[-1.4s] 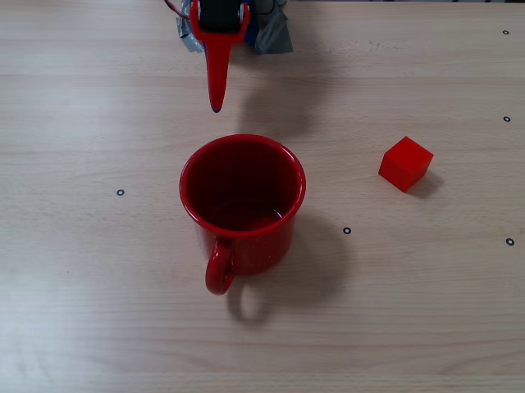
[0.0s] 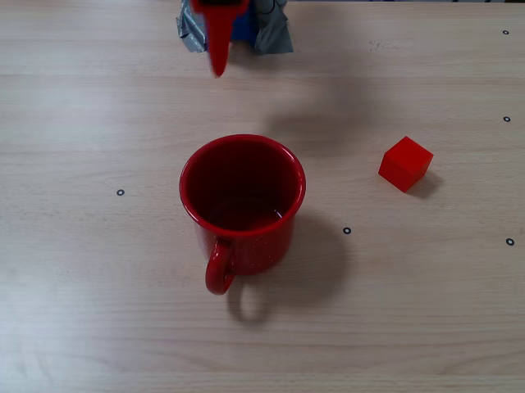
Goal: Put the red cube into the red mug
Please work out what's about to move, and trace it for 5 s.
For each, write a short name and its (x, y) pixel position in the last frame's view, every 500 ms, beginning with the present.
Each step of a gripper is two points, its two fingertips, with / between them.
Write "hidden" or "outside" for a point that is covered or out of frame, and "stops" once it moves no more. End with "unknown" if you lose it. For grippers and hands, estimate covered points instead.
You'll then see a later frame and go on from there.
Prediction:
red cube: (405, 165) (405, 165) (405, 165) (405, 165) (405, 165) (406, 165) (406, 164) (397, 154) (389, 135) (368, 122) (311, 141)
red and blue gripper: (218, 76)/(218, 75) (304, 57)/(307, 55) (362, 57)/(378, 62) (378, 88)/(422, 109) (395, 117)/(463, 151) (394, 142)/(462, 177) (388, 152)/(453, 187) (379, 144)/(420, 173) (372, 126)/(399, 153) (349, 108)/(375, 141) (292, 124)/(316, 157)

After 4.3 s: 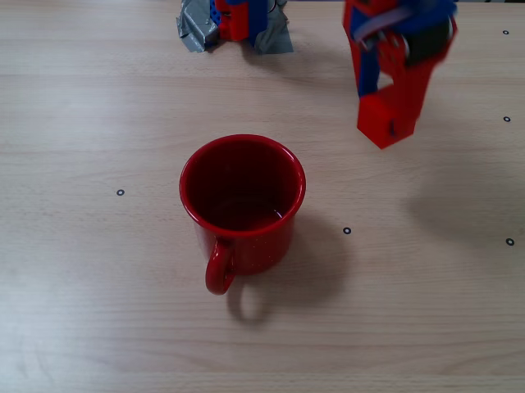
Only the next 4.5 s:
red cube: (386, 115) (330, 134) (274, 153) (252, 158) (237, 190) (230, 220) (228, 218) stops
red and blue gripper: (368, 103)/(395, 136) (311, 119)/(335, 152) (255, 134)/(276, 167) (235, 139)/(254, 174) (228, 144)/(249, 183) (229, 148)/(254, 192) outside outside outside (225, 109)/(225, 108)

